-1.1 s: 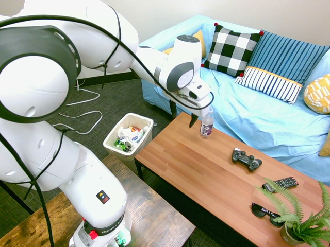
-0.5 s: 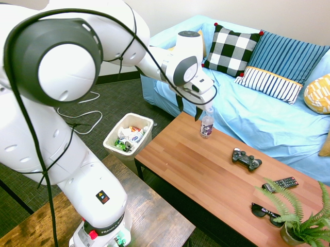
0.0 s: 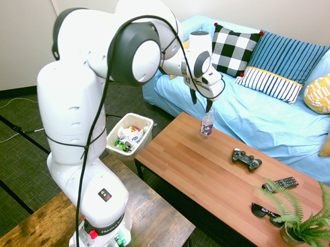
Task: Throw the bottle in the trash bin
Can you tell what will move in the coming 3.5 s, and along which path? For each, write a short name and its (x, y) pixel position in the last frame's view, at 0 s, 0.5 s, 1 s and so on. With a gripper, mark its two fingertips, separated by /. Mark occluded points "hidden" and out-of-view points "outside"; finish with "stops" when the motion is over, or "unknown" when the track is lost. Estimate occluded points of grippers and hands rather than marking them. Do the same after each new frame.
clear plastic bottle with purple label: (207, 125) (207, 125) (207, 125) (207, 124) (209, 120) (163, 97) (132, 101) (128, 108)
gripper: (208, 111)/(197, 104) (214, 118)/(204, 111) (215, 120)/(205, 112) (215, 118)/(208, 111) (214, 114)/(210, 110) (167, 75)/(163, 73) (130, 92)/(126, 92) (129, 95)/(125, 94)

